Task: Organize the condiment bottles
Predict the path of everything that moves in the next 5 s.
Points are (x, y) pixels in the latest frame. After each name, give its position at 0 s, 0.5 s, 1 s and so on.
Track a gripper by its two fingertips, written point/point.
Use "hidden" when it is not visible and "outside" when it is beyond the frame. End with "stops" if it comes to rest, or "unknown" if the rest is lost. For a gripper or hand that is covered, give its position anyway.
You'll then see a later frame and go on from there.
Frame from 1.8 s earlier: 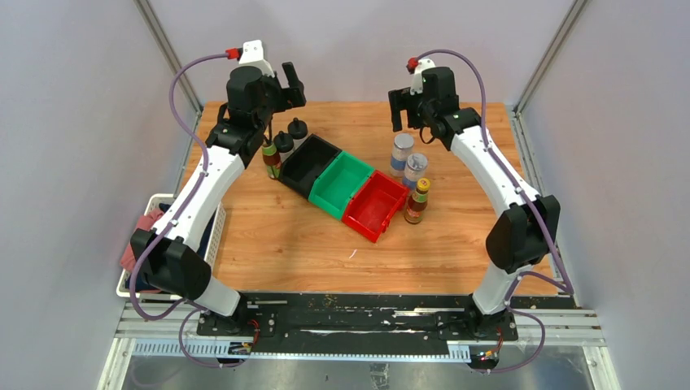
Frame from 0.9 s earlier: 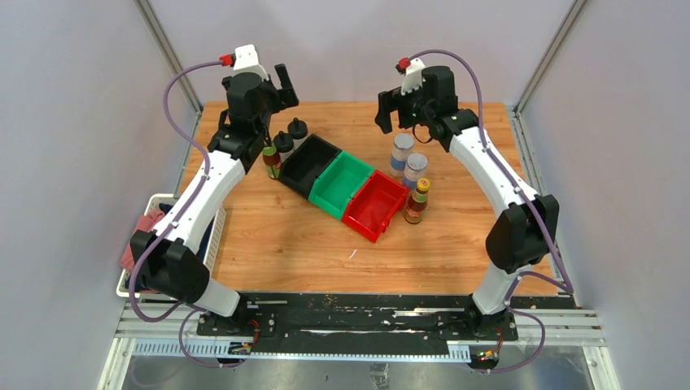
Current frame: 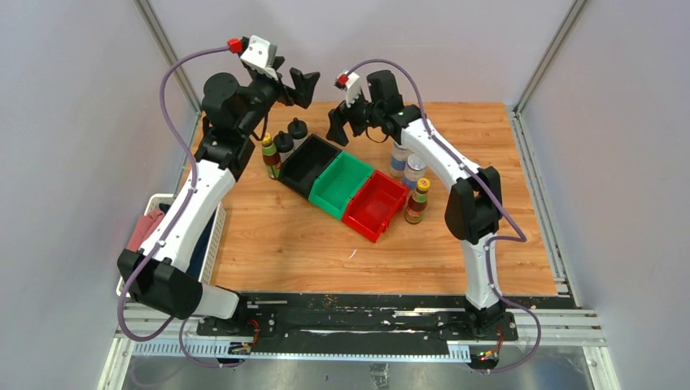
robot's left gripper: (285, 58)/(319, 72) (293, 60)/(324, 79) (293, 60)/(324, 81) (289, 53)/(320, 79) (296, 56)/(324, 82) (296, 56)/(325, 82) (299, 57)/(327, 83) (302, 59)/(329, 84) stops
robot's right gripper: (327, 137)/(344, 119) (317, 144)/(331, 126) (293, 163)/(304, 143) (279, 169)/(288, 146) (268, 161)/(277, 137) (263, 155)/(275, 132) (260, 152)/(273, 130) stops

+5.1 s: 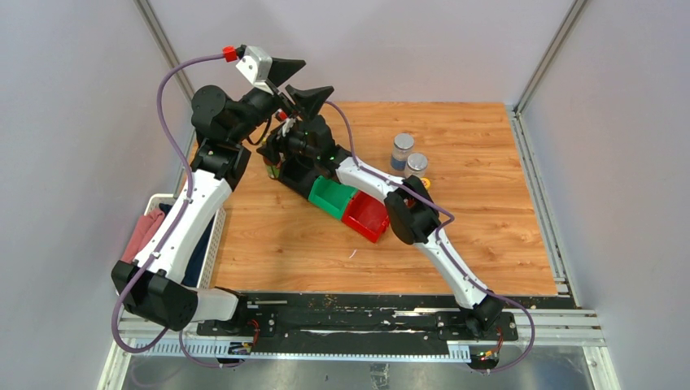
robot's left gripper: (305, 61)/(332, 86) (306, 61)/(332, 86) (306, 61)/(332, 86) (306, 62)/(332, 86) (306, 62)/(333, 86) (308, 62)/(335, 87) (308, 60)/(335, 85) (302, 50)/(331, 75) (298, 45)/(328, 72) (294, 46)/(326, 75) (287, 47)/(320, 76)

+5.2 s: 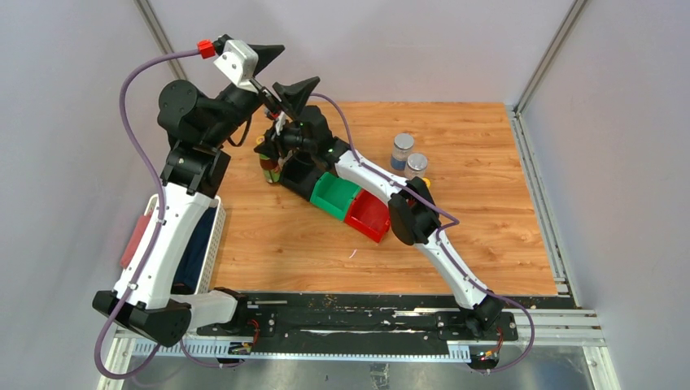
yellow-capped sauce bottle with green label: (268, 163) (268, 160) (266, 157) (265, 152) (265, 144) (269, 139) (279, 142) (299, 134) (307, 133) stops
robot's right gripper: (254, 150)/(258, 141) (253, 147)/(257, 139) (252, 146)/(256, 138) (249, 138)/(253, 129) (247, 131)/(251, 122) (248, 121)/(252, 109) (263, 130)/(267, 120) (283, 118)/(288, 109) (291, 116)/(296, 107) (296, 112)/(302, 104) (299, 115)/(305, 107)

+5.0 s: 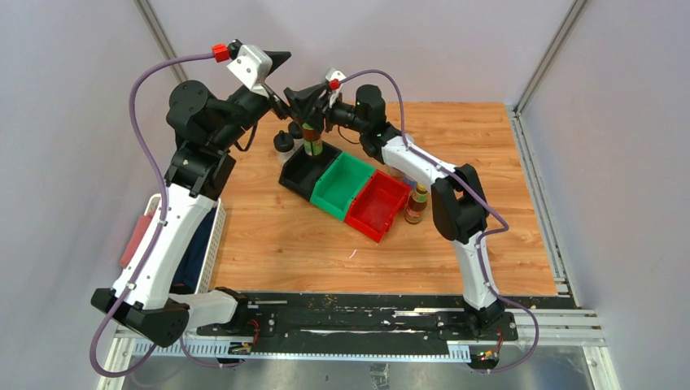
robot's left gripper: (291, 53)/(325, 83) (293, 53)/(326, 83) (296, 54)/(329, 83) (297, 55)/(329, 83) (297, 55)/(329, 83) (298, 55)/(330, 84) (299, 55)/(331, 85) (300, 55)/(331, 85) (297, 54)/(330, 82) (267, 34)/(307, 42) (270, 79)/(302, 74)
robot's right gripper: (299, 115)/(305, 107) (302, 119)/(307, 111) (306, 120)/(311, 112) (307, 125)/(312, 117) (307, 129)/(312, 122) (308, 132)/(313, 124) (309, 132)/(314, 123) (307, 137)/(318, 119) (305, 133)/(317, 114) (301, 115)/(315, 93) (320, 97)/(342, 76)

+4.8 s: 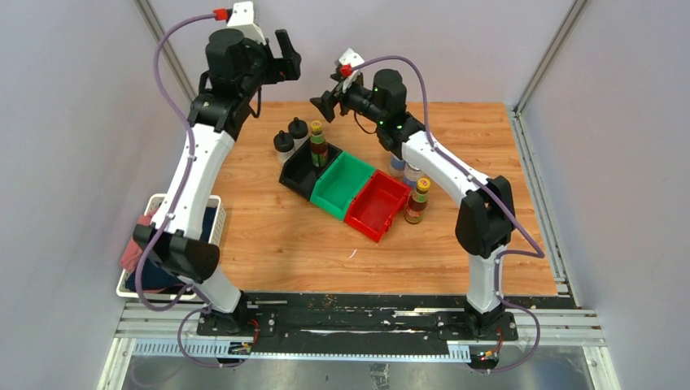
robot's left gripper: (264, 59)/(299, 55) (267, 103)/(297, 98) (267, 119)/(295, 113) (271, 132)/(298, 128) (265, 135)/(293, 132) (267, 144)/(294, 141) stops
robot's right gripper: (310, 100)/(329, 77) (336, 98)/(361, 79) (341, 101)/(367, 84) (342, 102)/(368, 86) (342, 104)/(368, 87) stops

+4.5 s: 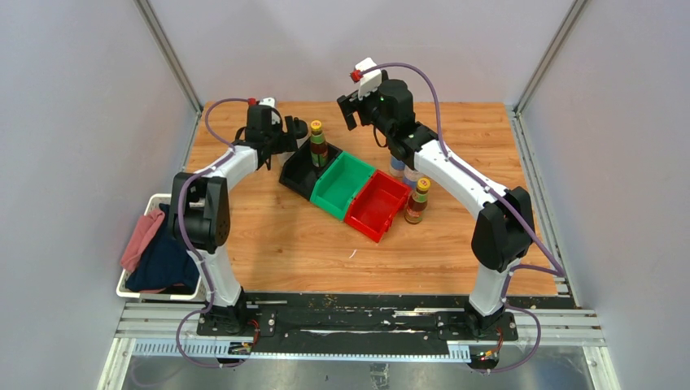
white shaker bottle with black cap: (284, 148) (284, 148) (284, 148) (283, 148) (281, 150) (278, 152) (276, 149) (274, 150) (270, 153) stops
robot's left gripper: (270, 146)/(294, 142) (272, 143)/(294, 140) (276, 142)/(293, 140) (276, 142)/(293, 140) (273, 145)/(290, 143) (268, 142)/(285, 139) (265, 140)/(283, 137) (259, 137)/(277, 133) (255, 143)/(273, 139) stops

